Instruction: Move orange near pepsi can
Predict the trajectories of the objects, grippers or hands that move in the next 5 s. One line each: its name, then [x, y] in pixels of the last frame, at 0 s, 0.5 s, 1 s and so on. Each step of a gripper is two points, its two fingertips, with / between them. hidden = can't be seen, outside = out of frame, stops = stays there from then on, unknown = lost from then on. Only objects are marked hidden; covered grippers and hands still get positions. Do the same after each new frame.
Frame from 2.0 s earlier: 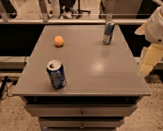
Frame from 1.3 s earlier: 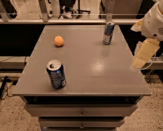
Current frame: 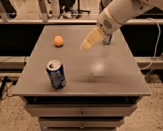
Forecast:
robot gripper with yellow fingers: [82, 49]/[99, 21] [57, 46]/[75, 25] [51, 47]/[69, 27] [50, 47]/[67, 29] [50, 44]/[66, 30] [50, 41]/[65, 31] [50, 39]/[65, 32] [51, 39]/[66, 33] [51, 39]/[66, 33] [51, 39]/[66, 33] [50, 42]/[65, 33]

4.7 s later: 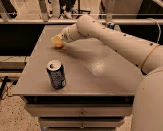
orange: [59, 42] [60, 42] [60, 41] [61, 40] [61, 40] [62, 40] [62, 39] [61, 39] [62, 39] [63, 38] [66, 37]
robot gripper with yellow fingers: [51, 39]/[66, 33] [49, 43]/[65, 33] [48, 46]/[64, 33] [47, 48]/[63, 33] [47, 48]/[63, 32] [48, 47]/[64, 32] [50, 47]/[65, 32] [52, 47]/[65, 33] [53, 45]/[62, 35] [57, 41]/[63, 35] [61, 40]/[66, 35]

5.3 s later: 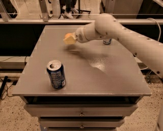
orange: [69, 38] [76, 38] [75, 38] [81, 37] [91, 44] [96, 51] [92, 60] [85, 68] [78, 70] [74, 71] [72, 70]
robot gripper with yellow fingers: [64, 41]/[69, 36] [71, 41]/[76, 36] [70, 41]/[75, 35] [77, 42]/[81, 35] [87, 50]/[90, 42] [92, 57]/[95, 48] [88, 67]/[90, 58] [83, 75]/[83, 64] [76, 78]/[75, 67] [72, 79]/[71, 67] [70, 79]/[69, 67]

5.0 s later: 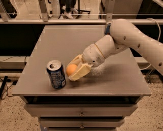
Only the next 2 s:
orange: [72, 70] [72, 71] [75, 73] stops
robot gripper with yellow fingers: [70, 79]/[69, 67] [72, 81]/[68, 64] [78, 86]/[69, 58] [85, 81]/[76, 52] [102, 70]/[93, 39]

